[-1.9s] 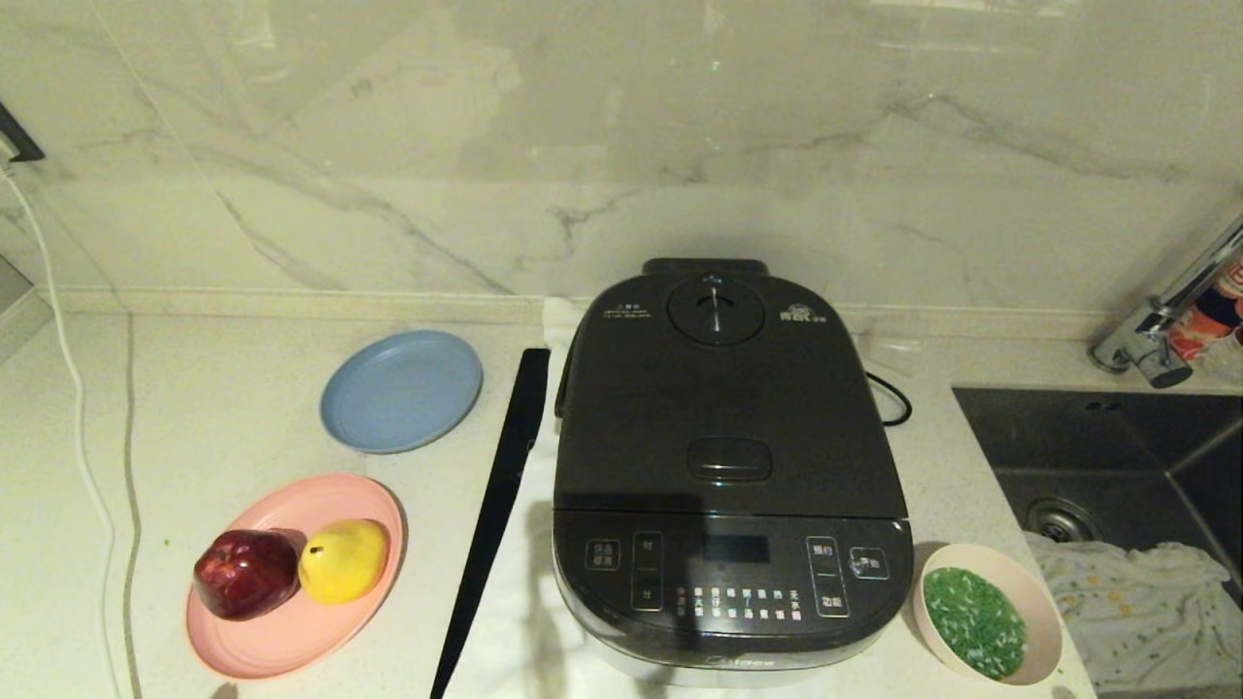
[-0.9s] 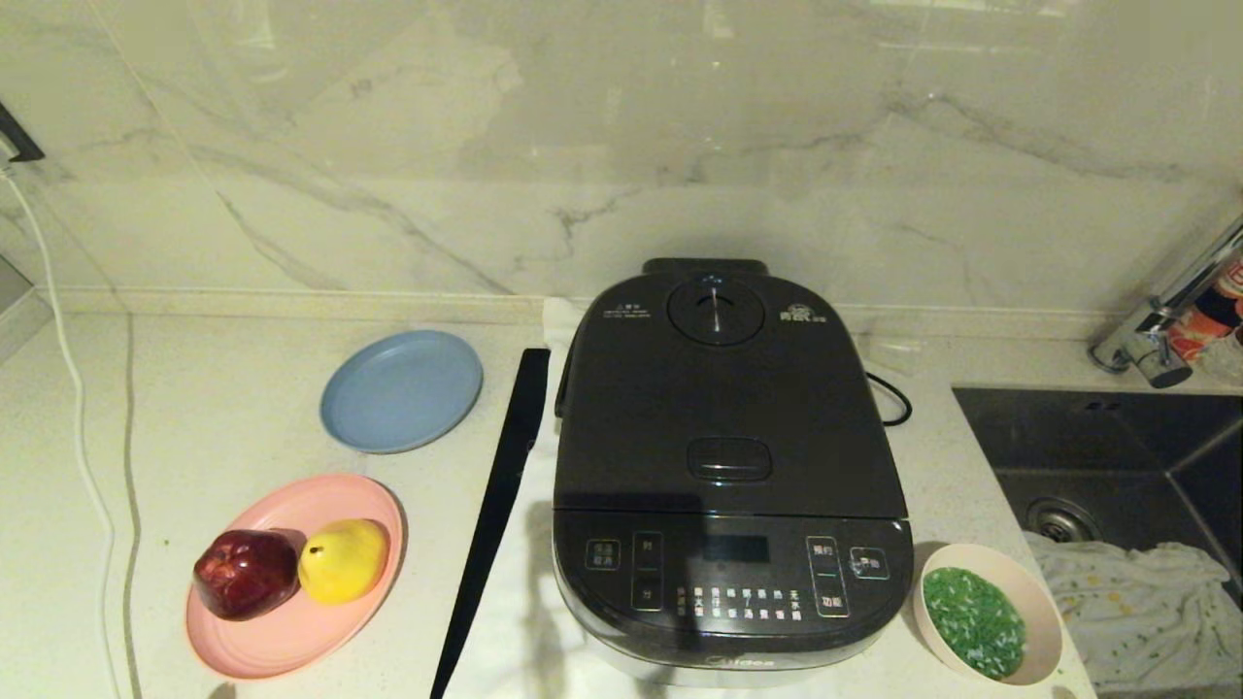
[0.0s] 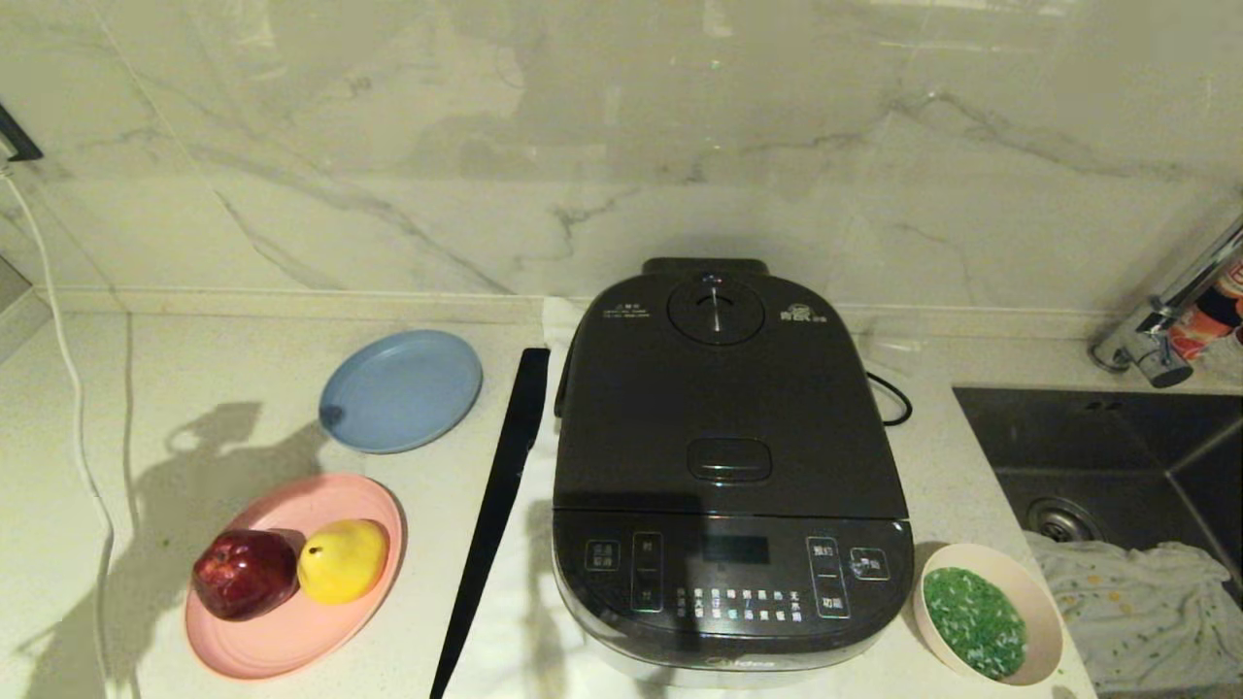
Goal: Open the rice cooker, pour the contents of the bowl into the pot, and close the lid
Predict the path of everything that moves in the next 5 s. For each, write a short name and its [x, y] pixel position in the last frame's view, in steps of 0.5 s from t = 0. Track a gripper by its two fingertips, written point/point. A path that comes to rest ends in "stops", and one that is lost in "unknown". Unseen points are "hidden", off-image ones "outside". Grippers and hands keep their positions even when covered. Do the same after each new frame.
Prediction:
black rice cooker lid: [724, 394] [724, 394] [724, 394] [724, 394] [724, 394] [724, 394] [724, 394] [724, 394] [741, 361] [754, 279] [755, 184]
robot's left gripper: outside [473, 303]/[475, 303] [647, 397]/[648, 397] [685, 442]/[687, 441] [698, 478]/[700, 477] [714, 473]/[715, 473] [713, 469]/[714, 469] [707, 469]/[708, 469] [696, 386]/[698, 386] [632, 266]/[634, 265] [515, 165]/[516, 165]

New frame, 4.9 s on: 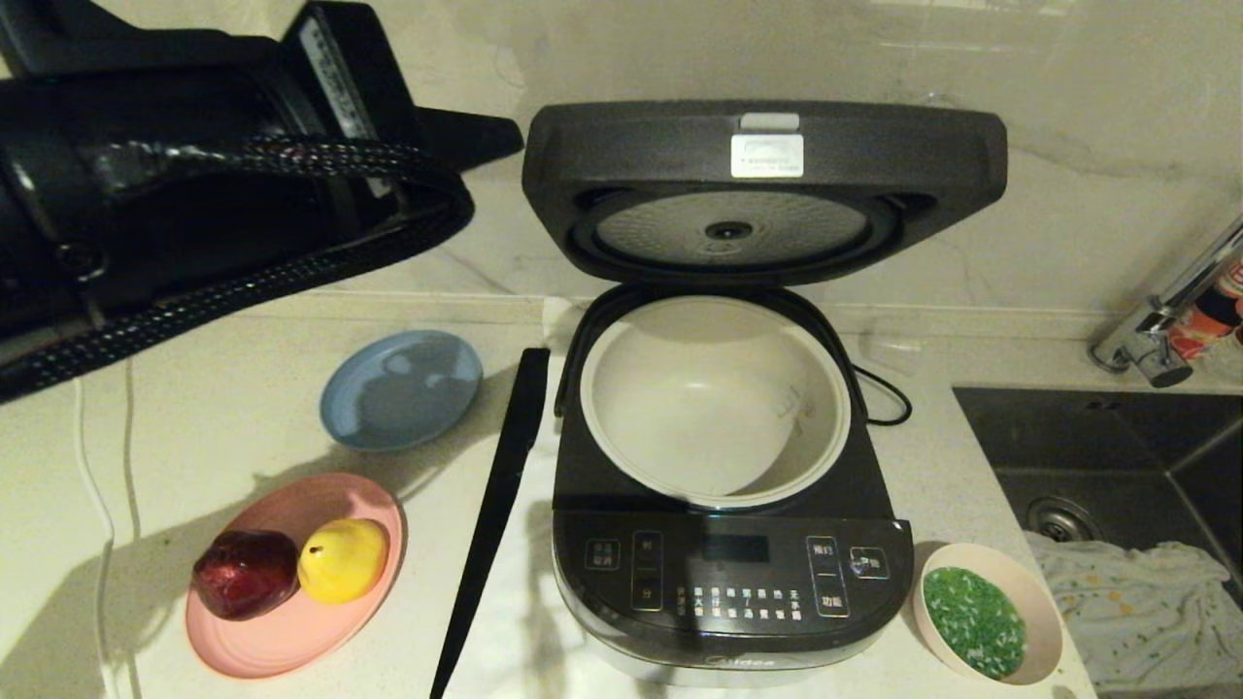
black rice cooker lid: [755, 186] [755, 179] [755, 177] [752, 157] [749, 138] [745, 121] stops
robot's left gripper: [541, 166]/[543, 165] [527, 356]/[528, 357] [612, 385]/[613, 386] [676, 250]/[678, 250] [689, 163]/[691, 163] [685, 137]/[687, 137] [665, 133]/[667, 133] [469, 133]/[471, 133] outside outside outside

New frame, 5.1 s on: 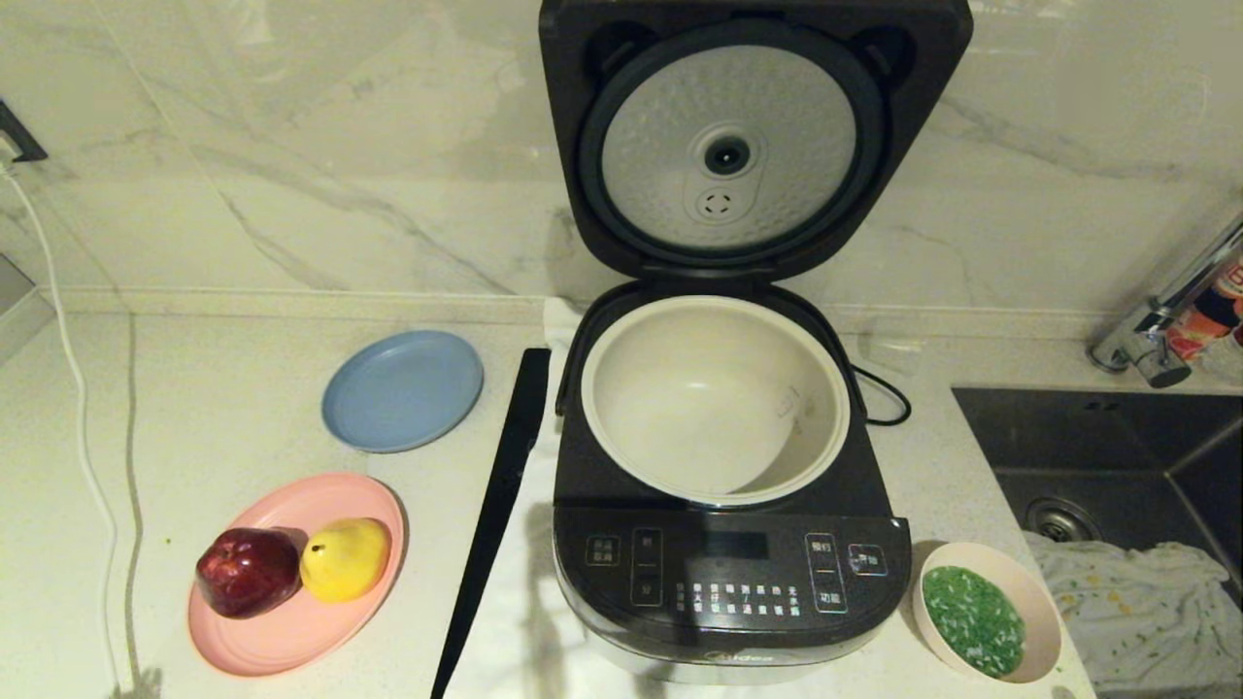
robot's right gripper: outside outside outside outside outside outside outside outside [1221, 318]/[1224, 318] [1199, 297]/[1201, 297] [1149, 302]/[1151, 302]

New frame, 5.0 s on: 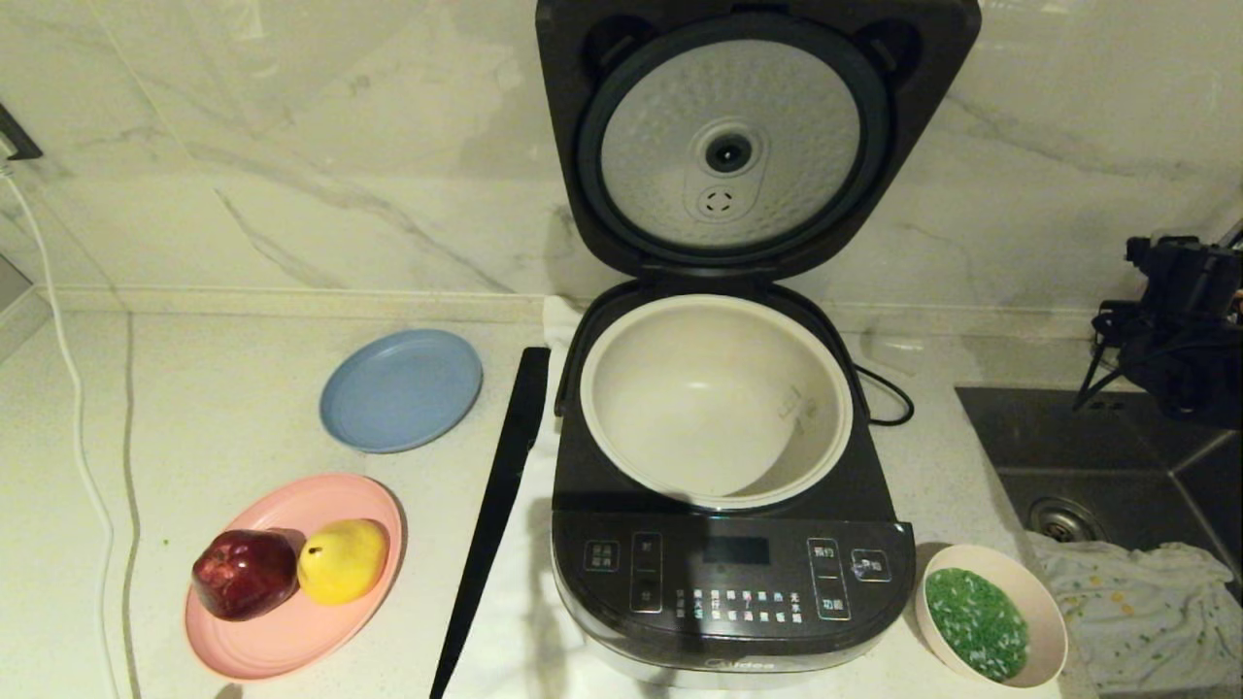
robot's right gripper: [1149, 302]/[1151, 302] [1130, 296]/[1131, 296] [1135, 285]/[1137, 285] [1136, 278]/[1138, 278] [1146, 301]/[1148, 301] [1159, 281]/[1161, 282] [1141, 277]/[1143, 277] [1132, 304]/[1134, 304] [1134, 404]/[1136, 405] [1143, 641]/[1145, 642] [1123, 679]/[1125, 680]

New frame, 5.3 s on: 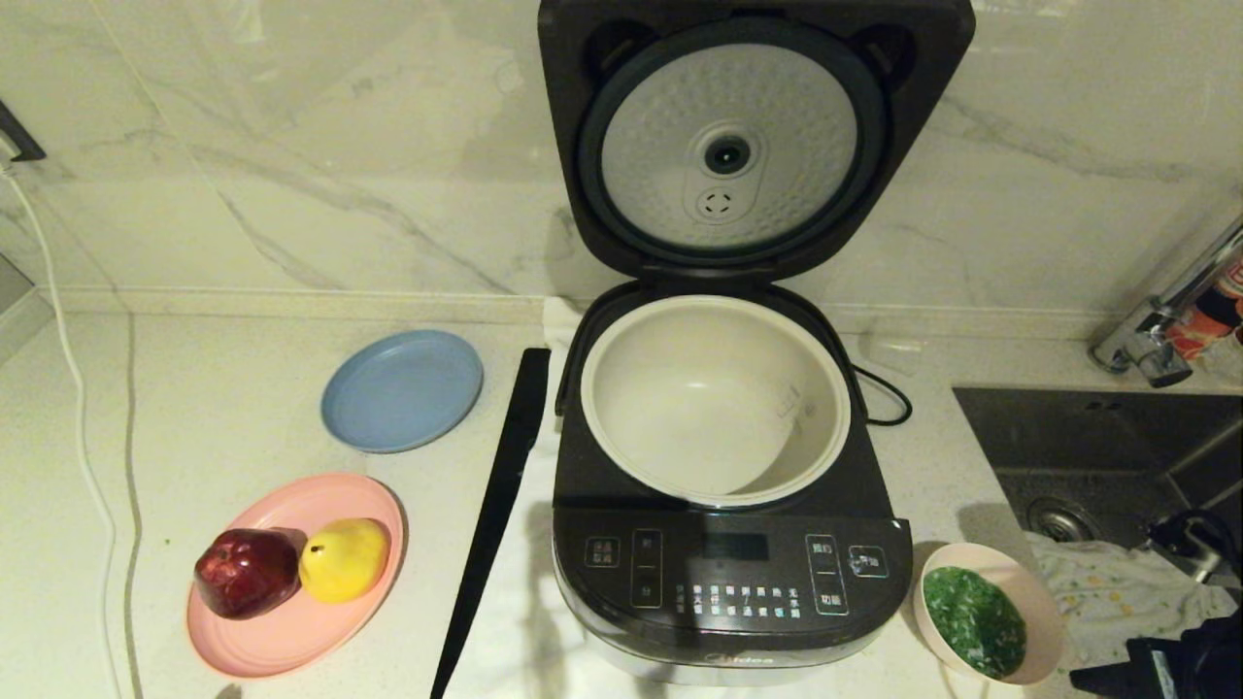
pale pink bowl of green and white grains: [989, 614] [989, 614] [989, 614] [989, 614] [989, 614] [990, 612] [997, 603] [1010, 588] [1041, 567] [1102, 531] [1156, 514]
robot's right gripper: [1071, 666]/[1118, 673] [1029, 623]/[1119, 638] [1010, 613]/[1113, 631] [994, 587]/[1098, 605] [988, 569]/[1091, 589] [981, 578]/[1083, 598] [1000, 588]/[1052, 600] [1031, 587]/[1035, 588] [1065, 578]/[1070, 579] [1124, 536]/[1128, 538] [1195, 507]/[1200, 510]

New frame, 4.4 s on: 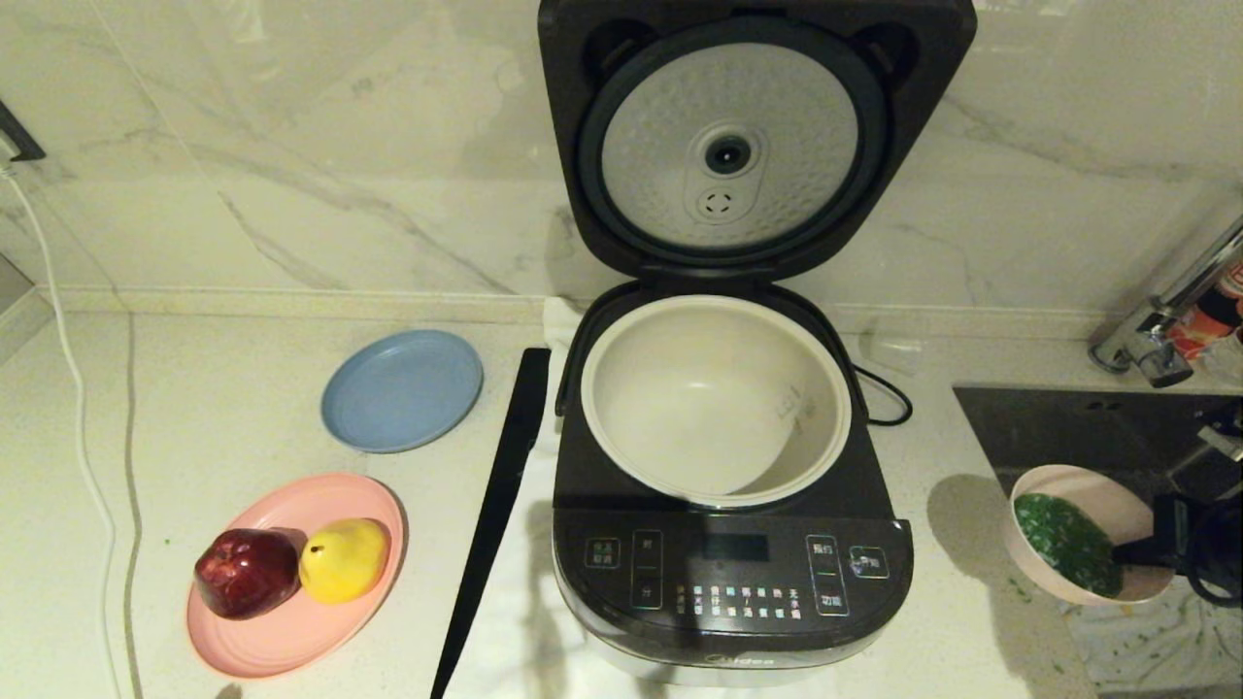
pale pink bowl of green and white grains: [1091, 534] [1146, 517] [1200, 501] [1241, 487] hidden hidden hidden hidden hidden hidden [1241, 470]
robot's right gripper: [1110, 547]/[1115, 549] [1183, 512]/[1188, 515] [1231, 501]/[1235, 504] outside outside outside outside outside outside outside [1234, 492]/[1237, 495]

